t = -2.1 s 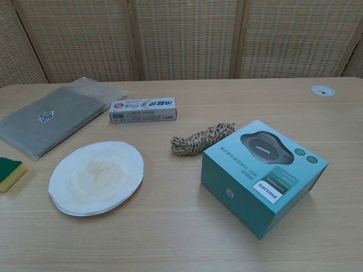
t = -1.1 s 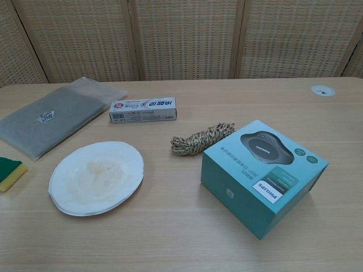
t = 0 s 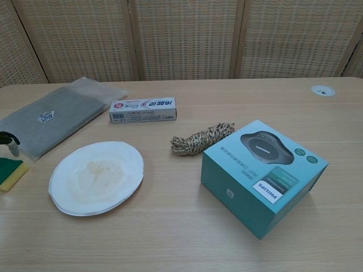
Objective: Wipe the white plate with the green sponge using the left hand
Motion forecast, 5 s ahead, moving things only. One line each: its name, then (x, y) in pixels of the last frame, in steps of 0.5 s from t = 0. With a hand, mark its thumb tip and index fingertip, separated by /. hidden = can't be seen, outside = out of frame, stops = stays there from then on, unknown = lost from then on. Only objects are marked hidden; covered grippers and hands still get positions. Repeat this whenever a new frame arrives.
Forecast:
green and yellow sponge: (3, 172) (2, 173) (9, 163) (50, 147) (96, 161) (103, 174) (102, 170) (93, 166) (94, 163) (88, 157) (83, 160)
five-fingered robot hand: (0, 182)/(16, 155) (0, 183)/(12, 160) (7, 174)/(20, 149) (48, 159)/(63, 131) (99, 172)/(113, 147) (108, 185)/(121, 160) (106, 181)/(118, 157) (97, 177)/(109, 154) (98, 174)/(111, 151) (91, 168)/(105, 146) (86, 173)/(102, 151)

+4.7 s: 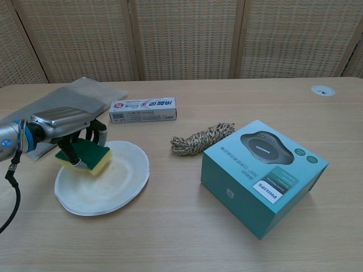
green and yellow sponge: (84, 156) (83, 163) (99, 148) (100, 160) (106, 162) (114, 162) (115, 162) (120, 162) (124, 168) (123, 150) (47, 139)
white plate: (102, 178) (102, 173) (111, 179) (111, 175) (120, 179) (121, 180) (121, 180) stops
five-fingered robot hand: (87, 168)/(102, 146) (85, 176)/(102, 154) (103, 159)/(116, 133) (106, 169)/(114, 144) (111, 171)/(118, 145) (119, 171)/(127, 145) (120, 170)/(127, 145) (125, 170)/(132, 145) (129, 177)/(136, 152) (128, 160)/(136, 134) (51, 149)/(66, 123)

